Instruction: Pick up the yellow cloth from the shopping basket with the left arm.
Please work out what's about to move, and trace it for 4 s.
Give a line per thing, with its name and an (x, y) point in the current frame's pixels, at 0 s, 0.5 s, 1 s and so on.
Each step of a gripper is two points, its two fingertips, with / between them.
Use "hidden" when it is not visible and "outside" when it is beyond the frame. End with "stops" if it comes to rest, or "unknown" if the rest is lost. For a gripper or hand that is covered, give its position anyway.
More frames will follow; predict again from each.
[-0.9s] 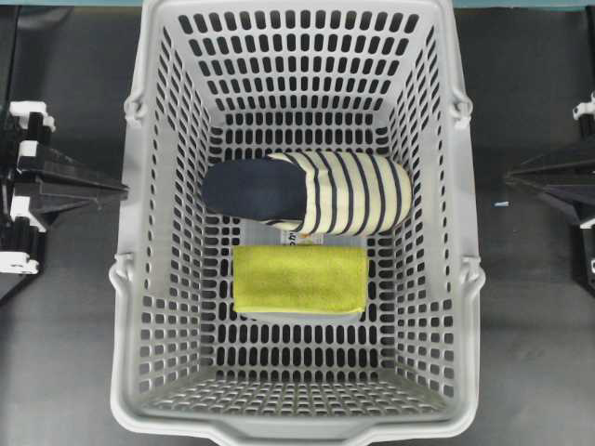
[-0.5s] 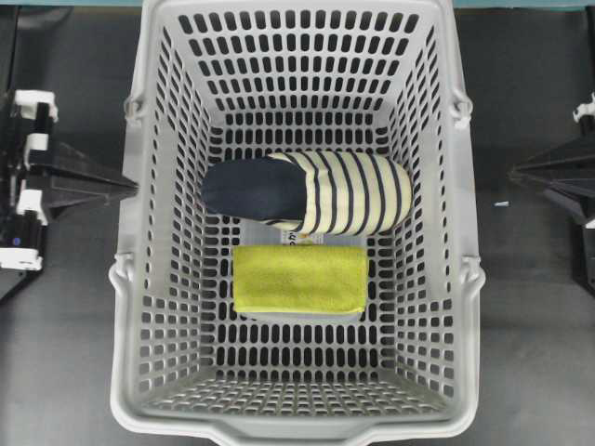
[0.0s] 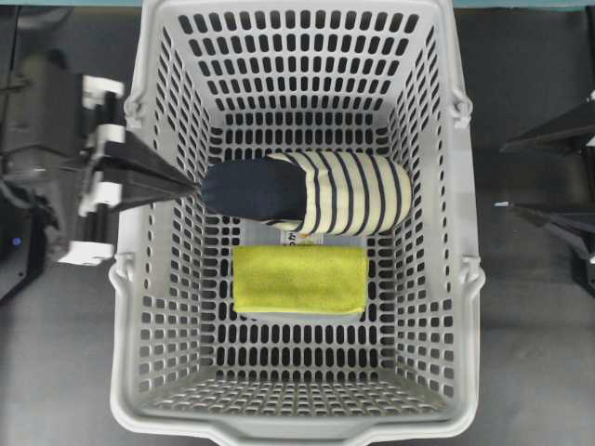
yellow cloth: (299, 279) (299, 279) (299, 279) (299, 279) (299, 277) (294, 275) (291, 254) (294, 245) (297, 237)
robot's left gripper: (218, 183)/(218, 190) (285, 188)/(280, 263) (334, 248)/(329, 315) (327, 258)/(321, 321) (315, 278)/(313, 302) (329, 269)/(327, 288) (333, 237)/(331, 261) (335, 227)/(333, 250) (343, 221)/(341, 244)
robot's right gripper: (536, 218)/(526, 138) (533, 217)/(524, 140) (535, 214)/(526, 137) (537, 213)/(529, 136) (540, 212)/(532, 134) (546, 208)/(538, 130) stops

